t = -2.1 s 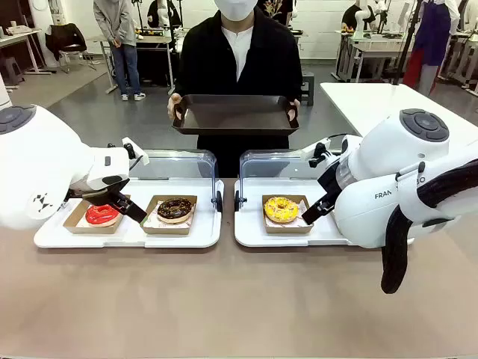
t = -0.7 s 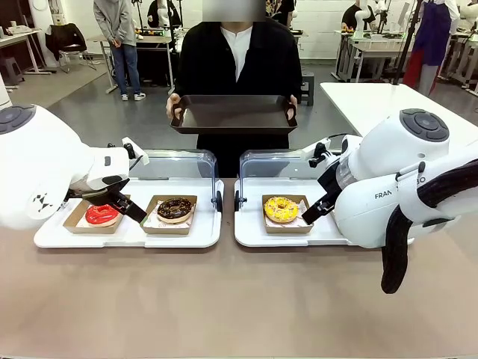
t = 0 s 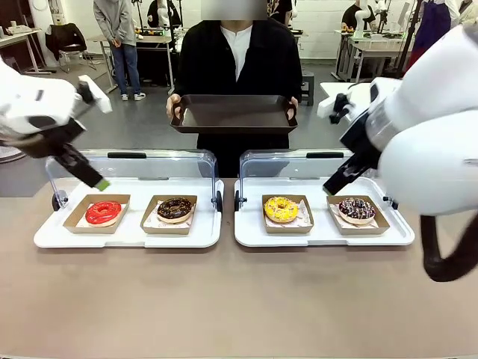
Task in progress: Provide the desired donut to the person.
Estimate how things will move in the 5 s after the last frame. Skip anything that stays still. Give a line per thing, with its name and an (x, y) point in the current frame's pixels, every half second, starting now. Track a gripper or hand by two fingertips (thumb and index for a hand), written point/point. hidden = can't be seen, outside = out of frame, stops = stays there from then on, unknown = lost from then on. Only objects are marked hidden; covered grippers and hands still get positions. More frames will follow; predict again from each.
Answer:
hand on the left: (180, 99)/(178, 116) (180, 99)/(178, 116) (180, 100)/(178, 116) (180, 100)/(179, 116) (180, 99)/(179, 115) (180, 99)/(179, 113) (176, 94)/(173, 107) (170, 86)/(162, 97) (169, 63)/(161, 73) (181, 111)/(177, 134) (180, 114)/(176, 140)
hand on the right: (292, 100)/(289, 117) (291, 102)/(289, 118) (291, 102)/(289, 118) (289, 102)/(288, 118) (287, 102)/(288, 117) (284, 101)/(288, 116) (284, 101)/(288, 116) (286, 102)/(290, 117) (288, 102)/(292, 117) (285, 101)/(289, 117) (282, 97)/(287, 113)
robot's left gripper: (108, 188)/(85, 165) (59, 193)/(36, 164) (60, 192)/(37, 164) (29, 148)/(24, 127) outside/(11, 104) outside/(10, 96) outside/(6, 93) outside/(9, 100) stops
robot's right gripper: (354, 171)/(326, 192) (399, 160)/(367, 187) (388, 162)/(357, 188) (398, 124)/(382, 138) (408, 97)/(418, 102) (400, 92)/(406, 94) (405, 95)/(412, 97) (404, 98)/(411, 101) stops

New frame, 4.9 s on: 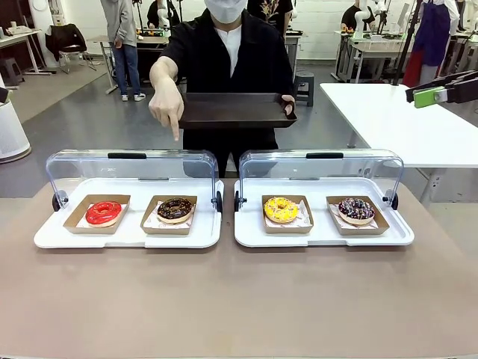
robot's left gripper: outside/(8, 100) outside/(8, 100) outside/(12, 100) (52, 136)/(68, 125) (106, 185)/(123, 164) (129, 205)/(144, 180) (133, 203)/(146, 178) (133, 205)/(147, 179) (141, 222)/(156, 196) (140, 238)/(152, 213) (144, 244)/(153, 220)

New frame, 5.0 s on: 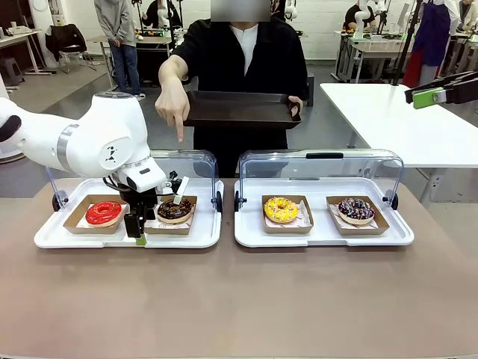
chocolate donut in a cardboard box: (170, 214) (170, 214) (170, 214) (170, 214) (173, 213) (171, 212) (173, 214) (159, 201) (151, 145) (152, 135) (154, 125)
black serving tray: (241, 110) (241, 110) (240, 110) (239, 110) (240, 110) (240, 110) (240, 109) (239, 109) (237, 111) (236, 115) (235, 120)
hand on the left: (186, 117)/(181, 141) (186, 117)/(181, 141) (184, 116)/(180, 141) (184, 116)/(179, 141) (185, 117)/(180, 142) (184, 117)/(180, 142) (184, 117)/(179, 141) (183, 112)/(178, 138) (180, 93)/(176, 111) (178, 97)/(174, 116) (176, 101)/(171, 121)
hand on the right: (289, 98)/(293, 114) (289, 98)/(293, 115) (289, 98)/(291, 114) (288, 98)/(291, 114) (289, 99)/(292, 115) (288, 98)/(292, 114) (288, 98)/(291, 114) (288, 97)/(291, 114) (289, 99)/(292, 115) (291, 101)/(294, 119) (293, 104)/(296, 124)
robot's left gripper: (144, 244)/(153, 220) (145, 238)/(153, 214) (145, 241)/(152, 218) (148, 238)/(153, 220) (150, 234)/(152, 227) (151, 230)/(151, 230) (149, 225)/(149, 224) (126, 210)/(126, 210) (115, 162)/(116, 161) (122, 126)/(122, 126) (125, 125)/(125, 125)

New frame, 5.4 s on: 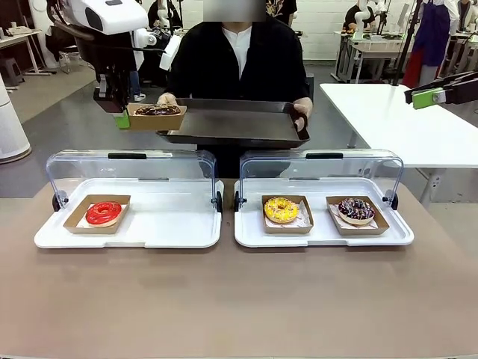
chocolate donut in a cardboard box: (155, 117) (157, 112) (166, 103) (183, 103) (188, 110) (190, 116) (193, 121) (192, 123) (191, 124) stops
black serving tray: (234, 124) (230, 136) (228, 140) (226, 137) (225, 134) stops
hand on the left: (174, 104)/(169, 125) (162, 111)/(162, 131) (162, 117)/(158, 133) (158, 118)/(156, 134) (153, 117)/(155, 134) stops
hand on the right: (294, 106)/(297, 127) (296, 115)/(300, 138) (293, 119)/(301, 142) (290, 117)/(301, 139) (288, 114)/(299, 137) (286, 113)/(300, 136) (286, 112)/(301, 135) (285, 112)/(300, 134) (284, 112)/(299, 134) stops
robot's left gripper: (125, 125)/(125, 125) (126, 124)/(126, 124) (135, 104)/(135, 103) (157, 114)/(157, 113) (163, 116)/(163, 115) (164, 123)/(164, 122) (168, 131)/(168, 130) (164, 138)/(170, 126) (164, 135)/(172, 119) (163, 134)/(172, 118) (162, 132)/(172, 115)

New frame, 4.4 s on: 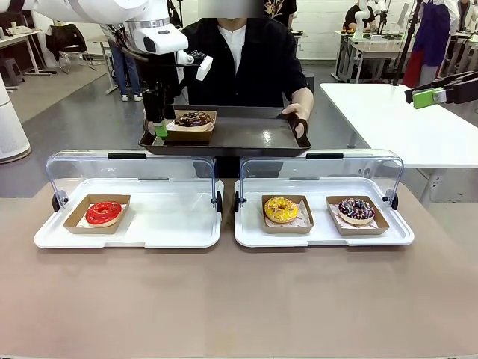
chocolate donut in a cardboard box: (190, 126) (189, 127) (187, 128) (185, 129) (187, 125) (194, 114) (201, 111) stops
black serving tray: (225, 132) (223, 133) (222, 134) (223, 135) (225, 130) (230, 119) (232, 116) (232, 119) (232, 119) (231, 119) (228, 119)
hand on the left: (155, 116)/(154, 132) (154, 116)/(153, 133) (155, 116)/(152, 134) (158, 115)/(151, 135) (160, 113)/(154, 131) (169, 105)/(164, 120) (176, 104)/(174, 117) (179, 108)/(178, 120) (180, 108)/(178, 120) (180, 107)/(178, 119) (178, 105)/(175, 117)
hand on the right: (283, 111)/(299, 134) (281, 111)/(297, 135) (280, 111)/(295, 136) (280, 110)/(294, 136) (282, 108)/(296, 131) (283, 104)/(294, 120) (280, 106)/(290, 117) (278, 109)/(288, 120) (281, 108)/(289, 120) (290, 103)/(288, 114) (291, 107)/(285, 123)
robot's left gripper: (164, 135)/(172, 119) (162, 132)/(171, 116) (158, 127)/(169, 110) (103, 113)/(119, 91) (61, 142)/(76, 116) (56, 144)/(69, 118) (56, 144)/(70, 118) (47, 114)/(62, 93) (7, 125)/(21, 106) outside/(1, 126) outside/(2, 127)

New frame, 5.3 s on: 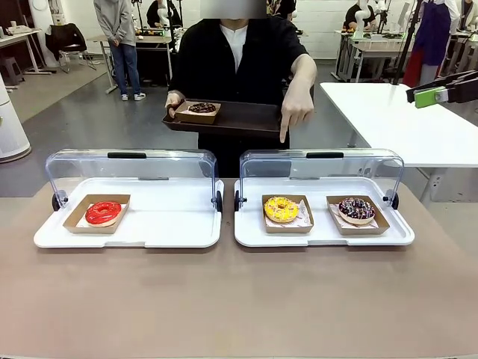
hand on the right: (283, 117)/(282, 142) (279, 115)/(281, 141) (273, 111)/(276, 137) (273, 110)/(274, 134) (273, 111)/(274, 133) (274, 116)/(274, 139) stops
robot's right gripper: (407, 99)/(414, 102) (407, 99)/(414, 102) (407, 99)/(414, 102) (366, 135)/(373, 148) (327, 179)/(333, 204) (315, 199)/(318, 227) (313, 200)/(317, 227) (313, 201)/(318, 228) (307, 209)/(312, 236) (306, 208)/(308, 232) (304, 207)/(306, 231)

